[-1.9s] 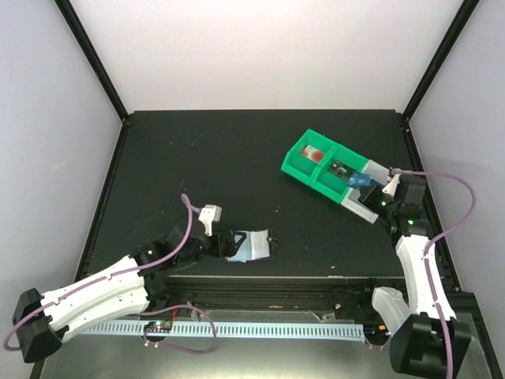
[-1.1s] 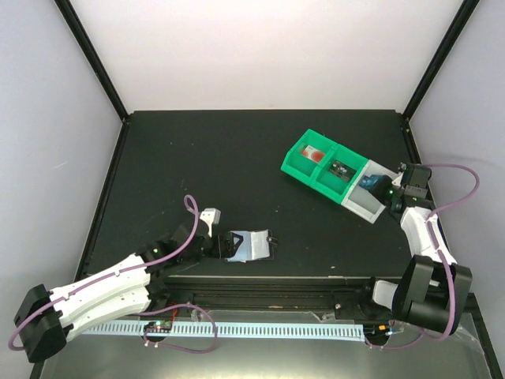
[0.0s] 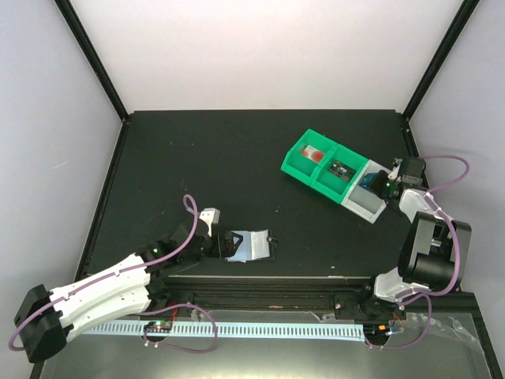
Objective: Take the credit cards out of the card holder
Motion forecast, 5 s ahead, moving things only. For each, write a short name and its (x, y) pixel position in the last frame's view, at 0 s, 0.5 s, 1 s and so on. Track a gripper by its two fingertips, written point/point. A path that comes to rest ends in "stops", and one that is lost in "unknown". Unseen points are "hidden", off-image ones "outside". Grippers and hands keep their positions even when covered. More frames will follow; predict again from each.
robot's left gripper: (217, 237)/(242, 237) (217, 237)/(241, 238) (217, 238)/(241, 238) (218, 240)/(242, 240) (221, 245)/(244, 246) (224, 249)/(243, 247) (229, 247)/(246, 245) (234, 248)/(250, 246) (226, 247)/(244, 244) (223, 247)/(242, 244) (230, 244)/(247, 241)
robot's right gripper: (372, 183)/(373, 184) (374, 183)/(375, 184) (379, 179)/(383, 183) (378, 177)/(384, 183) (336, 171)/(343, 174) (289, 207)/(297, 207) (265, 241)/(272, 240) (261, 249)/(268, 249) (265, 251)/(270, 251) stops

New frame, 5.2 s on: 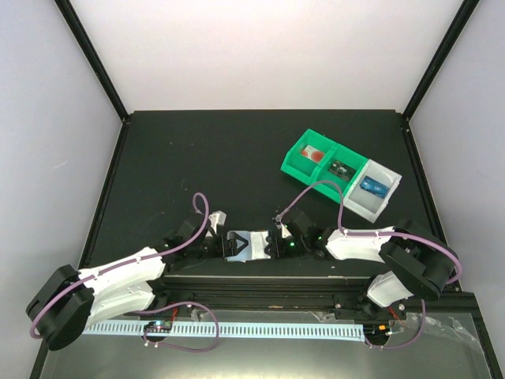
robot's left gripper: (229, 245)/(247, 243) (225, 247)/(244, 245) (229, 247)/(242, 246) (230, 245)/(241, 244) (229, 246)/(238, 245) (229, 247)/(236, 246) (228, 247)/(235, 246) (231, 247)/(232, 247) (240, 244)/(241, 244) (256, 242)/(258, 241) (254, 237)/(263, 237)

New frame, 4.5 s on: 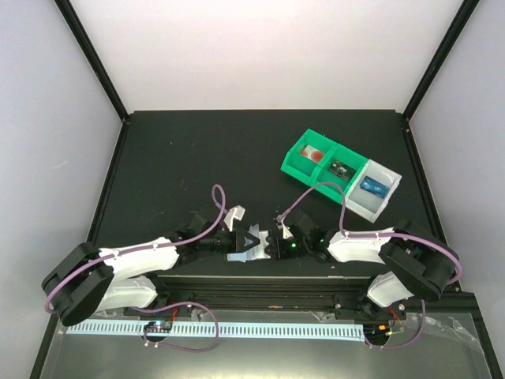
robot's left gripper: (257, 242)/(259, 242) (252, 234)/(262, 235) (221, 241)/(241, 238) (227, 246)/(246, 243) (228, 247)/(247, 244) (232, 247)/(250, 243) (236, 246)/(252, 241) (247, 246)/(262, 241) (261, 241)/(275, 238) (249, 236)/(265, 235) (235, 241)/(251, 239)
robot's right gripper: (265, 251)/(270, 250) (266, 250)/(270, 250) (266, 250)/(270, 250) (266, 250)/(270, 250) (266, 250)/(270, 250) (266, 250)/(270, 250) (266, 250)/(270, 250) (266, 250)/(270, 250) (270, 250)/(274, 250) (275, 242)/(280, 242) (262, 238)/(265, 237)

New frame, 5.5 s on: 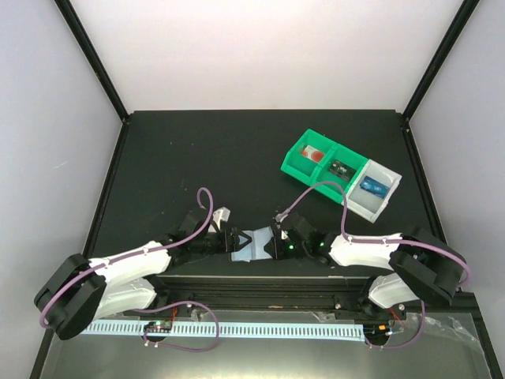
robot's left gripper: (235, 243)/(251, 239) (234, 244)/(250, 240) (233, 245)/(250, 241) (237, 244)/(251, 241) (242, 242)/(253, 239) (245, 241)/(256, 238) (247, 241)/(257, 238) (256, 242)/(266, 239) (252, 234)/(265, 232) (231, 241)/(246, 238) (229, 247)/(242, 242)
robot's right gripper: (264, 248)/(268, 248) (266, 250)/(270, 250) (266, 250)/(270, 250) (265, 250)/(269, 250) (263, 250)/(266, 250) (263, 250)/(266, 250) (264, 250)/(267, 250) (274, 244)/(277, 244) (279, 240)/(283, 239) (264, 243)/(269, 242) (247, 252)/(253, 251)

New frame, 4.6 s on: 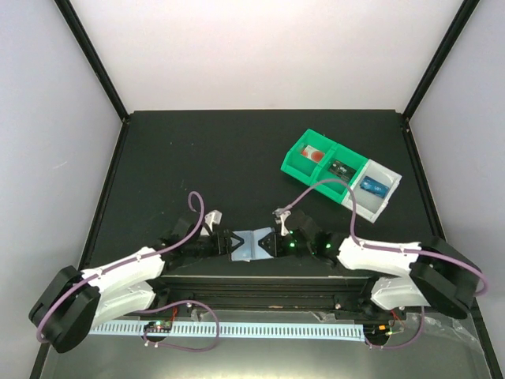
robot's left gripper: (228, 245)/(243, 241) (229, 247)/(242, 242) (230, 246)/(243, 241) (230, 246)/(244, 241) (232, 245)/(246, 240) (235, 243)/(247, 238) (236, 244)/(248, 238) (242, 246)/(255, 241) (254, 241)/(266, 238) (235, 236)/(249, 233) (232, 245)/(246, 240)
robot's right gripper: (259, 243)/(264, 243) (247, 254)/(253, 253) (249, 253)/(251, 253) (250, 253)/(251, 253) (250, 253)/(251, 253) (250, 253)/(251, 252) (253, 252)/(257, 251) (267, 243)/(272, 242) (277, 237)/(282, 236) (264, 243)/(269, 242) (258, 246)/(264, 245)

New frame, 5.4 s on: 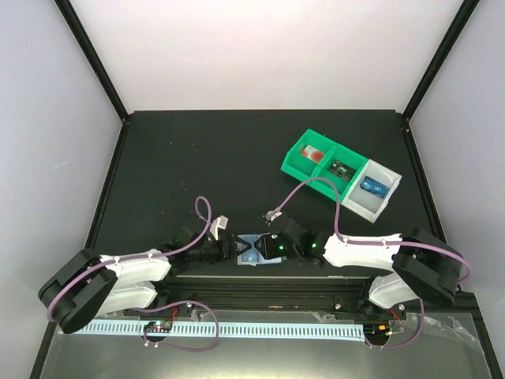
robot's left gripper: (239, 251)/(251, 246) (238, 252)/(250, 246) (238, 251)/(250, 244) (237, 250)/(250, 243) (238, 249)/(251, 243) (239, 249)/(252, 242) (238, 244)/(251, 238) (239, 248)/(252, 241) (241, 248)/(254, 241) (247, 244)/(259, 238) (251, 244)/(263, 239)

